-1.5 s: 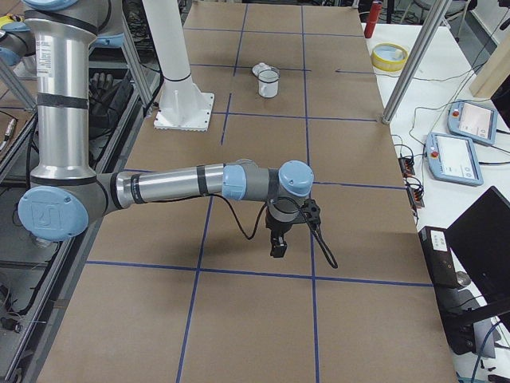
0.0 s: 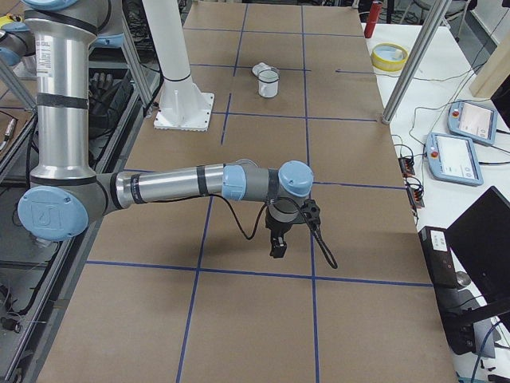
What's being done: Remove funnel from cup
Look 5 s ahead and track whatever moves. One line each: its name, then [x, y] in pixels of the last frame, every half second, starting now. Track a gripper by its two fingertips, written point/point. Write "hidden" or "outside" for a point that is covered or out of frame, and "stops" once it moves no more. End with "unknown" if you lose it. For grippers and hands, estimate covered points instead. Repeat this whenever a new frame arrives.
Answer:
clear glass funnel: [269, 77] [269, 77] [269, 77] [269, 77] [269, 75] [269, 73] [269, 72] [279, 62] [302, 70] [324, 79] [326, 81]
robot's left gripper: outside [300, 4]/[295, 9] [288, 41]/[287, 46] [273, 68]/[275, 75] [271, 76]/[272, 85] [272, 82]/[272, 84] [269, 76]/[269, 77] [276, 57]/[276, 58] [309, 63]/[310, 63] [330, 75]/[331, 75] [333, 80]/[334, 79]

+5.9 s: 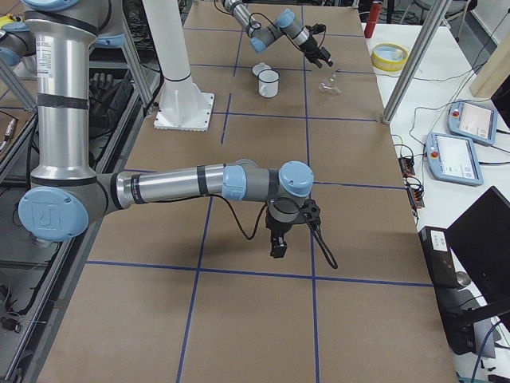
robot's left gripper: [321, 70]/[331, 69] [302, 46]/[305, 51] [282, 32]/[279, 39] [270, 51]/[266, 59] [264, 60]/[261, 69] [264, 65]/[262, 71] [264, 65]/[262, 72] [264, 65]/[262, 72] [264, 66]/[262, 72] [263, 68]/[262, 71] [264, 57]/[263, 61]

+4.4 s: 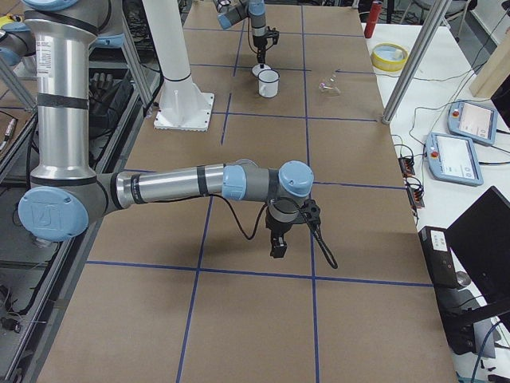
white lid with knob: [261, 69] [263, 64] [267, 53] [269, 58] [270, 66] [270, 72] stops
robot's left gripper: [263, 68]/[262, 71] [264, 62]/[263, 66] [268, 47]/[267, 51] [274, 58]/[273, 62] [273, 66]/[273, 70] [271, 68]/[271, 72] [270, 70]/[269, 74] [270, 70]/[269, 74] [270, 71]/[270, 74] [270, 70]/[270, 75] [273, 62]/[271, 72]

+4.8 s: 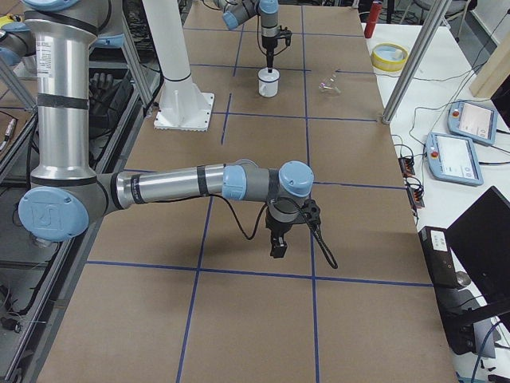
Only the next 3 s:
robot's left gripper: [270, 67]/[270, 75] [284, 47]/[280, 57] [298, 10]/[291, 19] outside/[288, 3] outside stops

